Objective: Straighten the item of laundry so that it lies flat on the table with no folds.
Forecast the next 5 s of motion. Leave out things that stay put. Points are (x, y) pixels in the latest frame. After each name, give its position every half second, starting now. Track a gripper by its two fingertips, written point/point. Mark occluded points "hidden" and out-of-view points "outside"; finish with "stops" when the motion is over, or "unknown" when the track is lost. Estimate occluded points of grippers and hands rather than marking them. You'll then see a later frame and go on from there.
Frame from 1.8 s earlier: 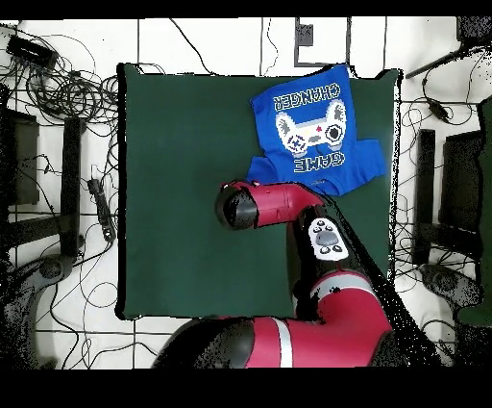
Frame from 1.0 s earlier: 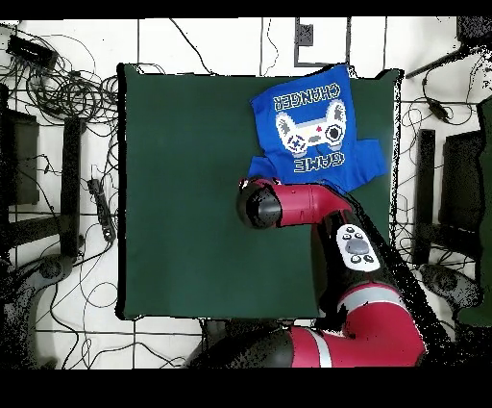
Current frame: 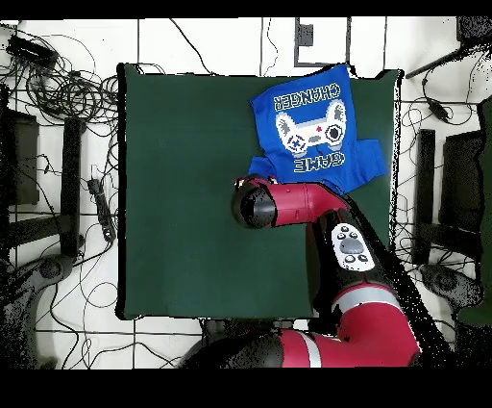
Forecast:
blue printed T-shirt: (311, 137) (311, 137) (311, 137) (311, 137) (310, 137) (310, 138) (310, 138) (306, 142) (293, 157) (286, 168) (277, 182)
gripper: (253, 180)/(267, 180) (250, 181)/(264, 180) (249, 183)/(263, 182) (247, 185)/(261, 184) (247, 185)/(261, 184) (254, 183)/(254, 183) (254, 183)/(254, 183) (252, 188)/(252, 188) (241, 211)/(241, 211) (237, 224)/(237, 224) (228, 240)/(228, 240)

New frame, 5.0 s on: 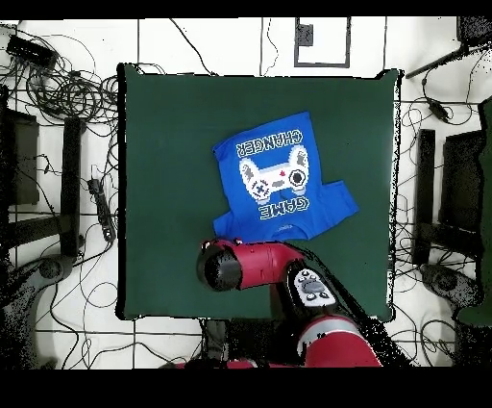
gripper: (226, 243)/(226, 243) (224, 247)/(224, 247) (221, 247)/(226, 247) (215, 248)/(228, 247) (214, 247)/(228, 246) stops

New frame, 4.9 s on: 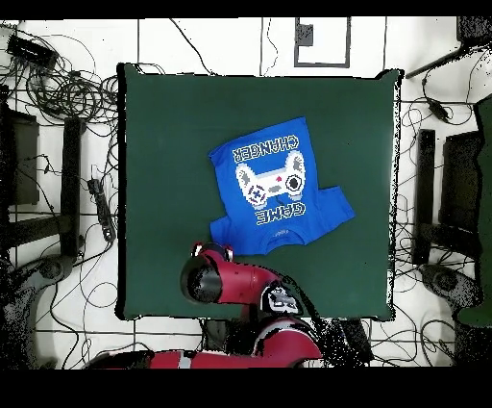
gripper: (213, 244)/(226, 246) (213, 245)/(226, 247) (217, 246)/(231, 248) (237, 249)/(251, 252) (253, 239)/(267, 242) (257, 237)/(271, 239) (258, 238)/(272, 239) (266, 239)/(279, 240) (282, 237)/(296, 239) (289, 232)/(304, 233) (273, 230)/(288, 231)

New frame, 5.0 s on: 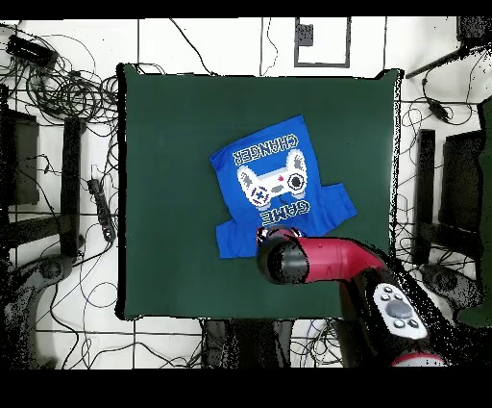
gripper: (272, 230)/(286, 231) (245, 227)/(259, 226) (229, 224)/(243, 223) (230, 223)/(243, 222) (230, 222)/(243, 223) (230, 216)/(244, 217) (238, 204)/(254, 206) (233, 197)/(248, 199) (216, 190)/(231, 191) (208, 187)/(222, 188) (208, 185)/(222, 186)

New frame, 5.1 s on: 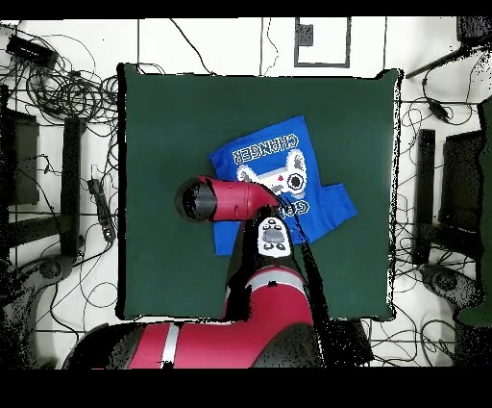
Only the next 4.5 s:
gripper: (208, 184)/(222, 186) (208, 180)/(222, 182) (208, 173)/(222, 175) (208, 171)/(222, 173) (207, 169)/(222, 171) (206, 156)/(221, 158) (206, 136)/(221, 138) (206, 129)/(222, 131) stops

